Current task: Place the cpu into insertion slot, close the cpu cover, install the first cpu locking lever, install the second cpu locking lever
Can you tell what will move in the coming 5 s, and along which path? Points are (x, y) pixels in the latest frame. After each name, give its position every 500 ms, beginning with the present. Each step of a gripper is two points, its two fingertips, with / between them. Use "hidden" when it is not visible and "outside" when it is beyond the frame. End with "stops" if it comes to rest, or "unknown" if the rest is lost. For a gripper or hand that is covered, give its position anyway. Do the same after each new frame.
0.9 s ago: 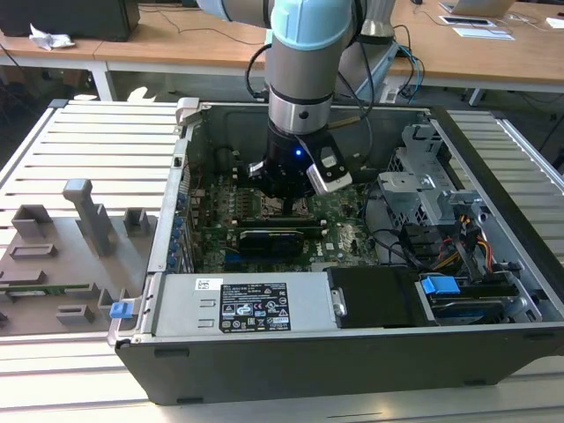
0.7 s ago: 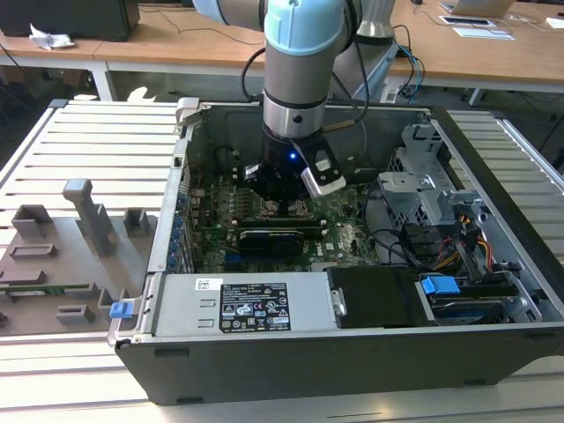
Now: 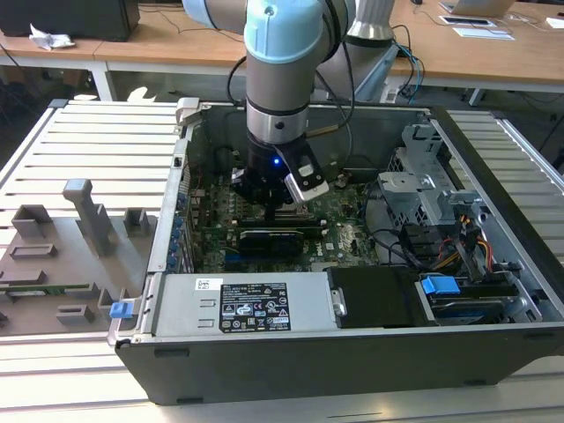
gripper: (271, 217)/(271, 217) (264, 218)/(264, 218) (258, 218)/(257, 218) (256, 218)/(256, 218) (256, 218)/(256, 218) (258, 217)/(258, 217) (259, 211)/(258, 211) (261, 210)/(261, 211) (267, 209)/(267, 209) (283, 204)/(283, 204) (291, 202)/(291, 202)

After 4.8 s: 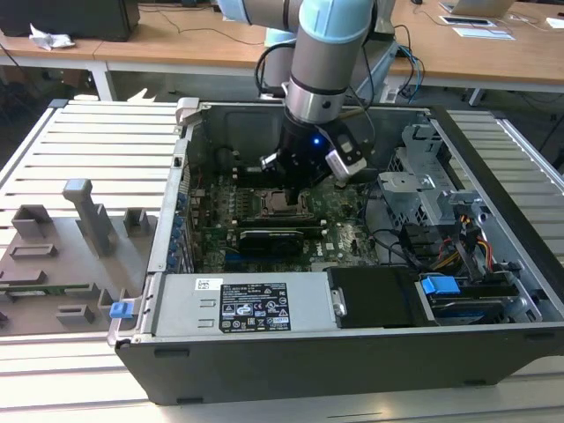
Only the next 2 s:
gripper: (291, 202)/(291, 203) (292, 197)/(291, 197) (293, 189)/(293, 189) (294, 184)/(293, 184) (294, 180)/(294, 180)

